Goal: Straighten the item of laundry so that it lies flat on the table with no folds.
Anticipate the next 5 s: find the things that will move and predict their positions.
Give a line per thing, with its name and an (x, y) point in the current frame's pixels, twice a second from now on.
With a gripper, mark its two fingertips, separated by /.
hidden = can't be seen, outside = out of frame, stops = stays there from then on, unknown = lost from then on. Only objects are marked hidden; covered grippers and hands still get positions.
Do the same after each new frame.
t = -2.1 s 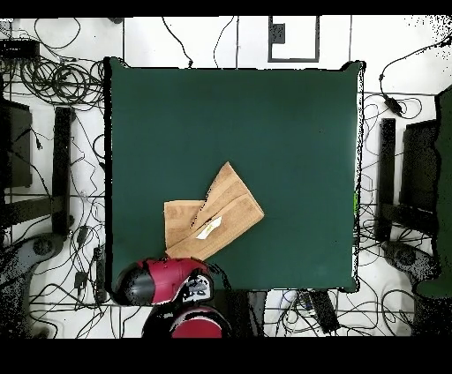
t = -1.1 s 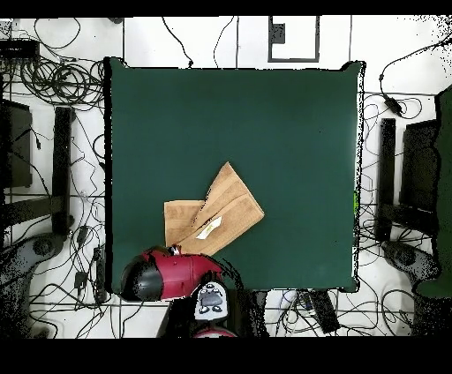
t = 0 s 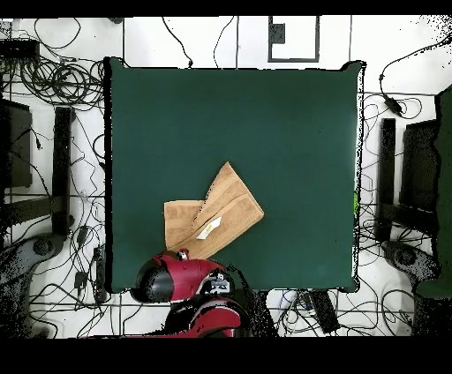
gripper: (172, 255)/(185, 252) (172, 256)/(185, 252) (172, 256)/(184, 253) (172, 256)/(184, 252) (179, 253)/(181, 253) (180, 253)/(180, 253) (184, 253)/(184, 253) (190, 253)/(190, 253) (194, 252)/(194, 252) (196, 249)/(196, 249) (196, 255)/(196, 255)

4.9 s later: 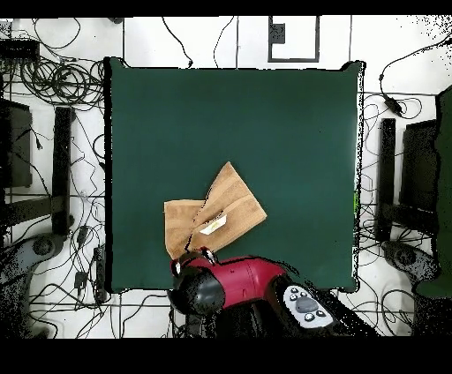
tan towel: (213, 218) (214, 219) (218, 220) (219, 222) (219, 225) (221, 230) (226, 233) (231, 238) (232, 246) (242, 246) (246, 247)
gripper: (193, 253)/(193, 253) (200, 253)/(200, 252) (213, 255)/(213, 255) (216, 258)/(216, 258) (220, 267)/(220, 267) (217, 284)/(217, 284) (232, 279)/(232, 279) (242, 283)/(242, 283) (239, 291)/(239, 291) (267, 282)/(267, 282) (275, 278)/(275, 278)

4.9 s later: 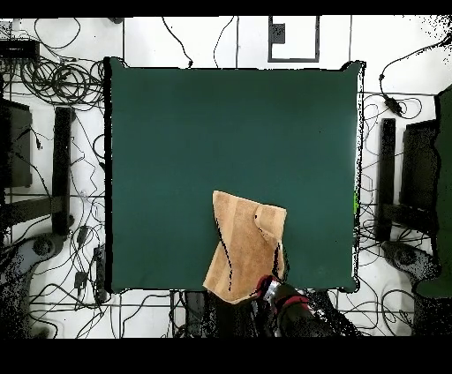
tan towel: (246, 247) (246, 248) (246, 251) (246, 253) (245, 253) (244, 254) (245, 254) (247, 252) (253, 250) (262, 246) (269, 244)
gripper: (275, 278)/(275, 278) (275, 280)/(275, 280) (272, 287)/(272, 287) (272, 292)/(272, 292) (269, 295)/(269, 295) (264, 299)/(264, 299) (272, 290)/(272, 290) (273, 272)/(273, 272) (284, 267)/(284, 267) (301, 266)/(301, 266) (318, 262)/(318, 262)

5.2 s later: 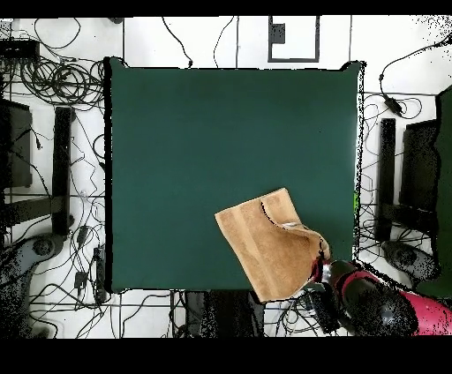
gripper: (323, 258)/(323, 258) (313, 245)/(313, 245) (297, 236)/(297, 236) (296, 235)/(296, 235) (304, 242)/(304, 242) (319, 256)/(319, 256) (328, 258)/(328, 258) (324, 253)/(324, 253) (322, 249)/(322, 249) (325, 248)/(325, 248) (326, 244)/(326, 244)

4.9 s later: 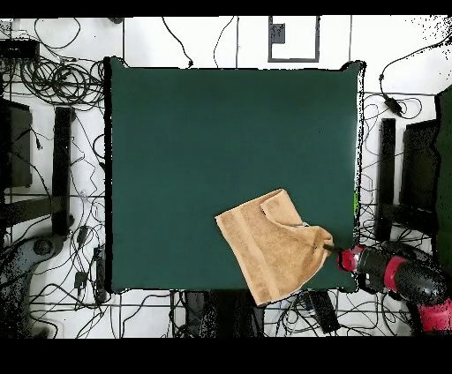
tan towel: (273, 244) (275, 244) (289, 238) (304, 240) (310, 240) stops
gripper: (325, 245)/(325, 245) (332, 246)/(332, 246) (349, 250)/(349, 250) (365, 248)/(365, 248) (370, 245)/(371, 245) (372, 240)/(372, 240) (369, 239)/(372, 238) (364, 238)/(377, 235) (365, 239)/(377, 236) (372, 246)/(386, 243) (377, 242)/(393, 239)

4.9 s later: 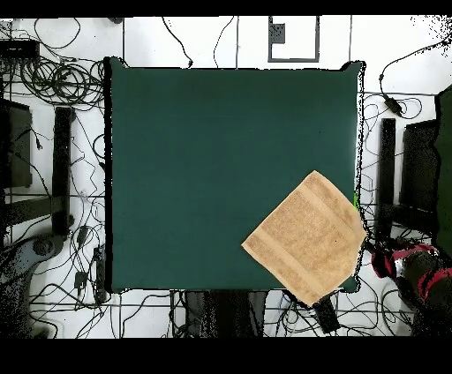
gripper: (378, 243)/(393, 239) (358, 233)/(376, 228) (325, 229)/(343, 224) (299, 242)/(316, 237) (259, 242)/(275, 240) (251, 246)/(266, 245) (244, 256)/(257, 257) (231, 256)/(245, 255) (230, 249)/(243, 248) (237, 243)/(250, 243) (246, 239)/(259, 240)

